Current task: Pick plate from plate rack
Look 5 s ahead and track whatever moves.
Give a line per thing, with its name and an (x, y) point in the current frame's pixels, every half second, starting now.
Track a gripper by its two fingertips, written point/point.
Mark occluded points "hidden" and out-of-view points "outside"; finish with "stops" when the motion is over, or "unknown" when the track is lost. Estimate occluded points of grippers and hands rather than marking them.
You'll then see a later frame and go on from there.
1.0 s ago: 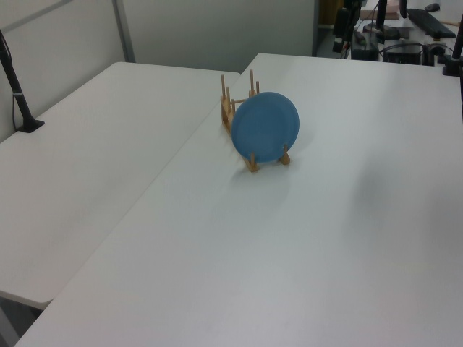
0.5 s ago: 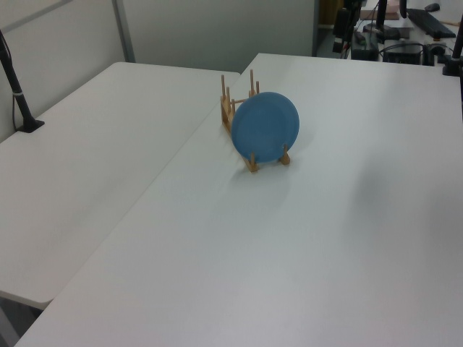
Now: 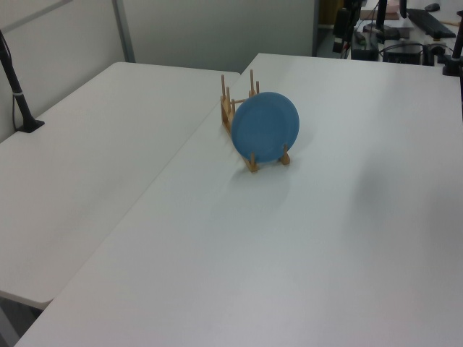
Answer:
blue plate: (265, 127) (265, 127) (265, 127) (265, 127) (265, 127) (265, 127) (265, 127) (265, 127) (245, 122) (242, 116) (251, 102)
wooden plate rack: (252, 127) (252, 127) (252, 127) (252, 127) (252, 127) (252, 127) (252, 127) (252, 127) (244, 126) stops
gripper: (346, 42)/(337, 52) (346, 42)/(337, 52) (345, 41)/(338, 52) (344, 39)/(342, 52) (329, 42)/(323, 58) (297, 48)/(287, 63) (279, 75)/(266, 91) (273, 89)/(264, 100) (268, 95)/(266, 97) (267, 90)/(266, 92) (269, 72)/(268, 73)

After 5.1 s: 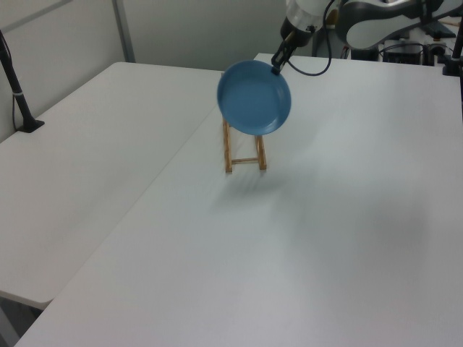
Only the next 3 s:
blue plate: (254, 98) (314, 97) (360, 110) (349, 138) (345, 152) stops
gripper: (275, 71)/(274, 72) (329, 66)/(328, 67) (361, 90)/(361, 90) (351, 116)/(351, 116) (347, 134)/(347, 134) (345, 110)/(343, 118) (362, 49)/(347, 57)

